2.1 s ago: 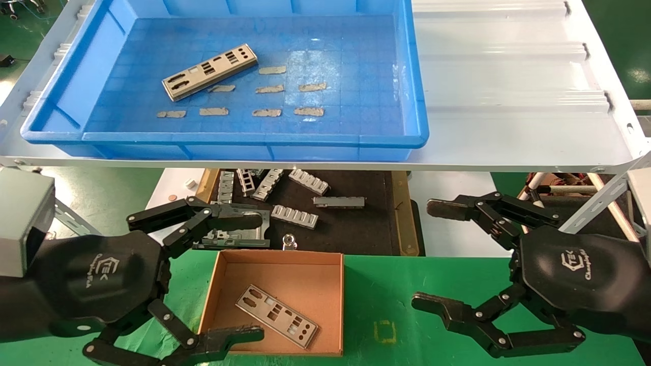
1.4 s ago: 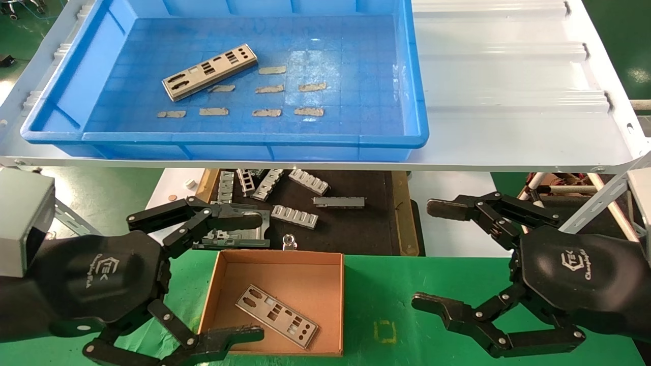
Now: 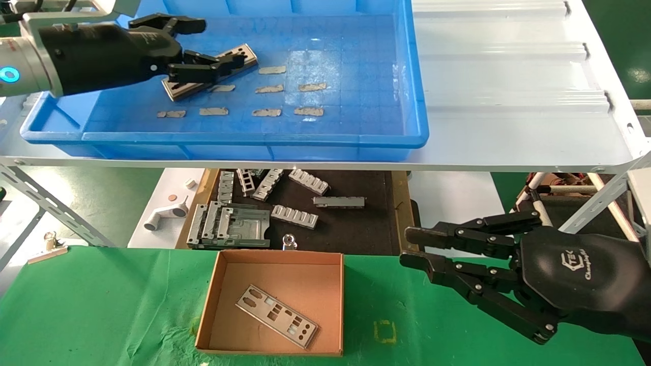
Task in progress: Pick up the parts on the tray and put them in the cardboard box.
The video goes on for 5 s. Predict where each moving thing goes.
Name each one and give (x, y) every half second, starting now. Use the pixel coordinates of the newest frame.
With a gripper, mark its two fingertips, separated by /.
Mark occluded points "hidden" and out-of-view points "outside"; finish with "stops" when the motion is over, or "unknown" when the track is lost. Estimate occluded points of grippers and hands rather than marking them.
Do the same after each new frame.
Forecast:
metal I/O shield plate: (210, 71) (210, 71) (210, 71) (209, 71) (209, 70) (206, 70) (204, 36) (220, 78) (237, 190) (268, 286) (277, 299)
left gripper: (205, 24)/(245, 60) (210, 40)/(246, 75) (207, 41)/(244, 74) (212, 44)/(244, 70) (220, 47)/(241, 63) (219, 47)/(238, 61) (220, 9)/(238, 27) (249, 52)/(256, 88) (268, 170)/(266, 210) (295, 270)/(296, 301) (303, 285)/(306, 313)

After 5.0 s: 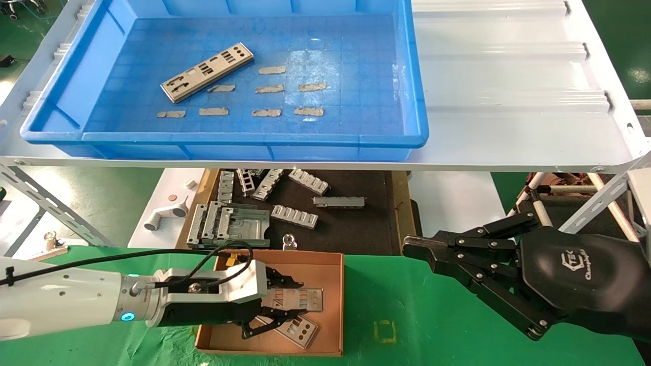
left gripper: (303, 285)/(306, 312) (302, 275)/(306, 311) (299, 261)/(307, 315) (296, 243)/(308, 309) (288, 227)/(300, 304) (273, 220)/(278, 320) (265, 219)/(267, 331) stops
right gripper: (405, 243)/(403, 250) (405, 243)/(403, 250) (405, 240)/(401, 253) (408, 229)/(400, 267) (418, 214)/(405, 287) (425, 208)/(411, 299) stops

